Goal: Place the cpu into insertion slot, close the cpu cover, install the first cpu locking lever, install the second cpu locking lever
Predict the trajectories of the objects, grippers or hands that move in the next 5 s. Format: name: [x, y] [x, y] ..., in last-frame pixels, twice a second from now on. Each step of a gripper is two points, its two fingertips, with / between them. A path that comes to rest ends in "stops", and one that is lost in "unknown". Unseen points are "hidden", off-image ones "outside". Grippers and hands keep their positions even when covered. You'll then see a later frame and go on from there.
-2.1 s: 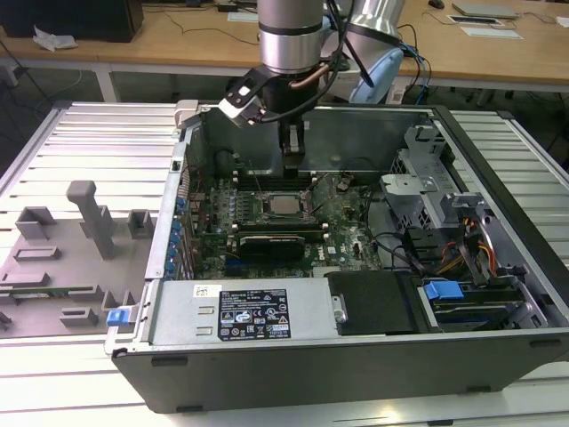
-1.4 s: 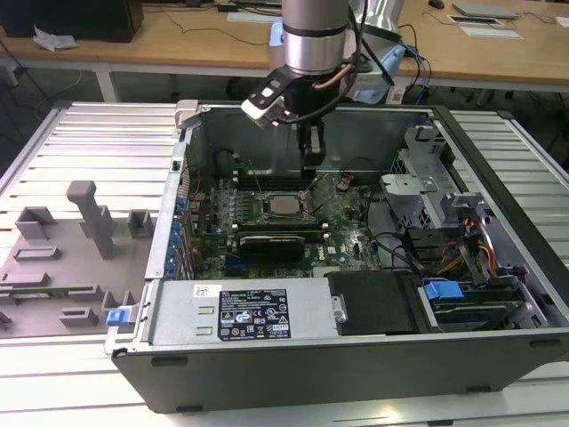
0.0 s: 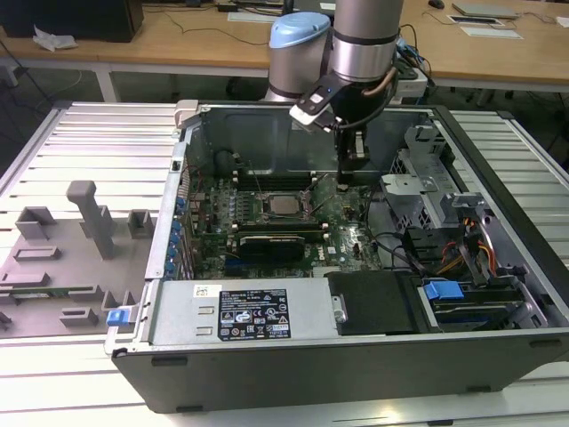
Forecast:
metal CPU socket cover: [310, 193] [310, 193] [309, 193] [308, 192] [302, 195] [295, 199] [288, 203] stops
metal CPU locking lever: [319, 207] [319, 207] [318, 207] [316, 207] [310, 210] [301, 214] [293, 219] stops
gripper: [344, 183]/[344, 183] [343, 188]/[343, 188] [342, 187]/[342, 187] [330, 186]/[330, 186] [324, 186]/[324, 185] [316, 185]/[316, 185] [310, 185]/[310, 185] [304, 186]/[304, 186] [295, 189]/[295, 189] [290, 195]/[290, 195] [290, 196]/[290, 195]

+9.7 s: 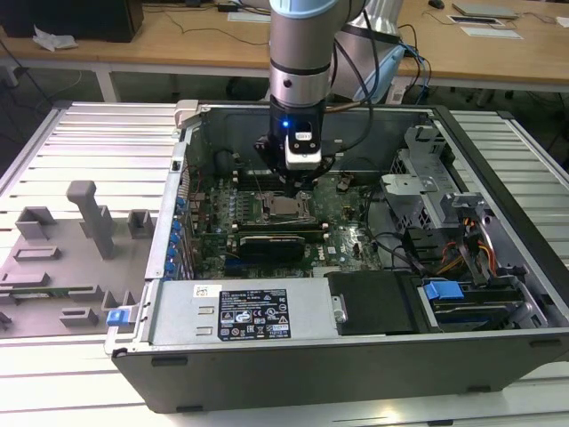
gripper: [292, 195]/[291, 195] [292, 195]/[291, 195] [291, 195]/[291, 195] [289, 195]/[289, 195] [289, 195]/[289, 195] [288, 196]/[288, 196] [287, 196]/[287, 196] [284, 196]/[283, 196] [280, 197]/[280, 197] [278, 199]/[278, 199] [275, 201]/[274, 201]

